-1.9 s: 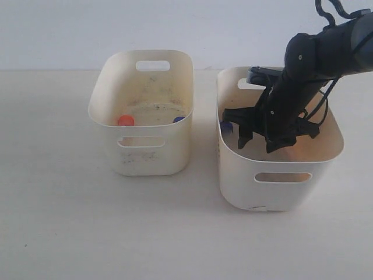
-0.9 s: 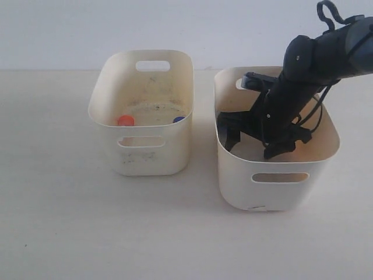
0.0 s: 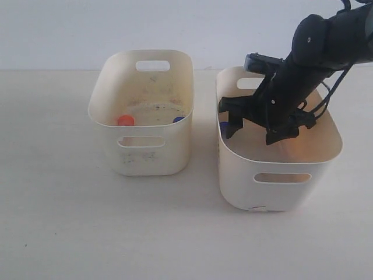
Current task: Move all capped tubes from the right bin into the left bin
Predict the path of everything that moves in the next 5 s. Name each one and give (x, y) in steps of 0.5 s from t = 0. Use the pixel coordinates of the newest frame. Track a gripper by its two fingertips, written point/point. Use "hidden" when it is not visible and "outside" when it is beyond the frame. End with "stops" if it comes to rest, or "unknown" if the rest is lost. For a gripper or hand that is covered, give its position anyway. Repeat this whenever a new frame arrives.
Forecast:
robot's right gripper: (227, 134)/(265, 140) (226, 154)/(263, 160) (239, 154)/(278, 157) (247, 125)/(288, 127) (253, 126)/(293, 124) (250, 138)/(290, 138) (244, 145)/(284, 145) (233, 148)/(271, 147) (229, 145)/(265, 144) (227, 143)/(262, 142) (223, 141)/(259, 144)

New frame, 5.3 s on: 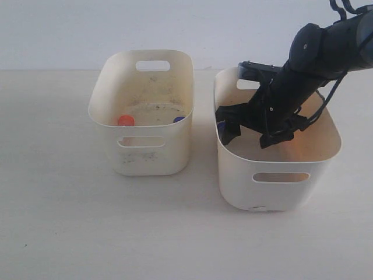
robot's right gripper: (223, 141)/(259, 144) (223, 153)/(259, 156) (239, 151)/(276, 153) (250, 122)/(279, 120) (254, 144)/(283, 135) (260, 150)/(296, 142) (270, 149)/(302, 141) (277, 146)/(310, 128) (279, 143)/(310, 123) (278, 139)/(309, 118) (271, 157)/(305, 141)

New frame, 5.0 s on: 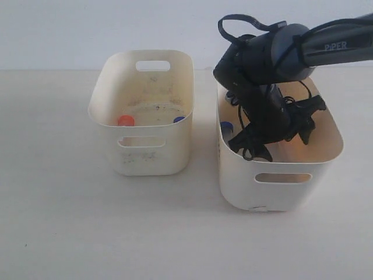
robot's right gripper: (271, 157)/(305, 141) (269, 165)/(302, 151) (251, 158)/(284, 146) (257, 147)/(291, 135) (268, 157)/(301, 143) (269, 158)/(301, 143) (270, 154)/(299, 139) (272, 151)/(301, 136) (273, 152)/(301, 139) (277, 161)/(302, 150) (279, 161)/(301, 152)

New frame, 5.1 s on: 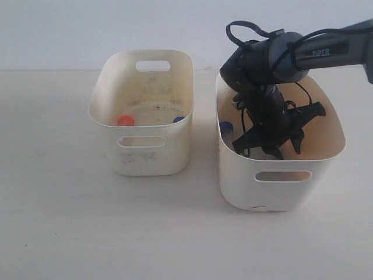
clear tube with orange cap: (284, 142) (284, 125) (283, 108) (266, 92) (185, 78) (138, 108) (146, 141) stops
robot's right gripper: (284, 159)/(300, 153) (284, 159)/(300, 152) (288, 123)/(306, 117) (262, 87)/(281, 85) (157, 44)/(176, 50) (113, 66)/(157, 78) (227, 66)/(227, 66) (234, 110)/(234, 110) (242, 123)/(242, 123) (235, 122)/(253, 128) (228, 139)/(247, 146)

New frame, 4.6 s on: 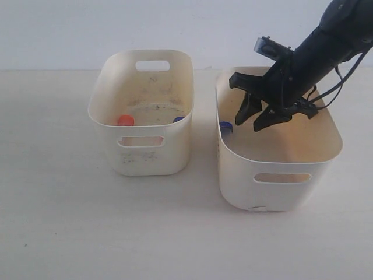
clear tube with blue cap: (227, 135) (227, 135) (226, 135) (225, 136) (226, 136) (235, 135) (243, 123) (219, 102) (187, 79) (156, 57) (151, 91)
robot's right gripper: (234, 121)/(253, 127) (225, 142)/(250, 152) (215, 148)/(246, 158) (218, 153)/(243, 161) (220, 154)/(235, 159) (222, 150)/(236, 155) (237, 136)/(251, 140) (245, 104)/(261, 107) (223, 50)/(239, 58) (142, 21)/(161, 30) (138, 76)/(158, 83)

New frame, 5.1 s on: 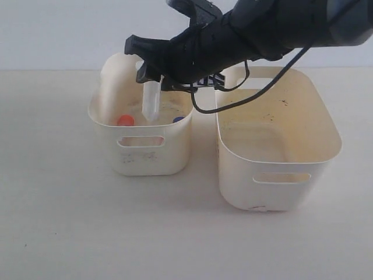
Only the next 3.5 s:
clear tube with blue cap: (152, 98) (149, 117) (156, 119) (151, 118) stops
robot's right gripper: (135, 77)/(161, 85) (141, 77)/(156, 82) (185, 92)/(186, 92) (216, 111)/(217, 111) (261, 97)/(261, 97) outside outside outside

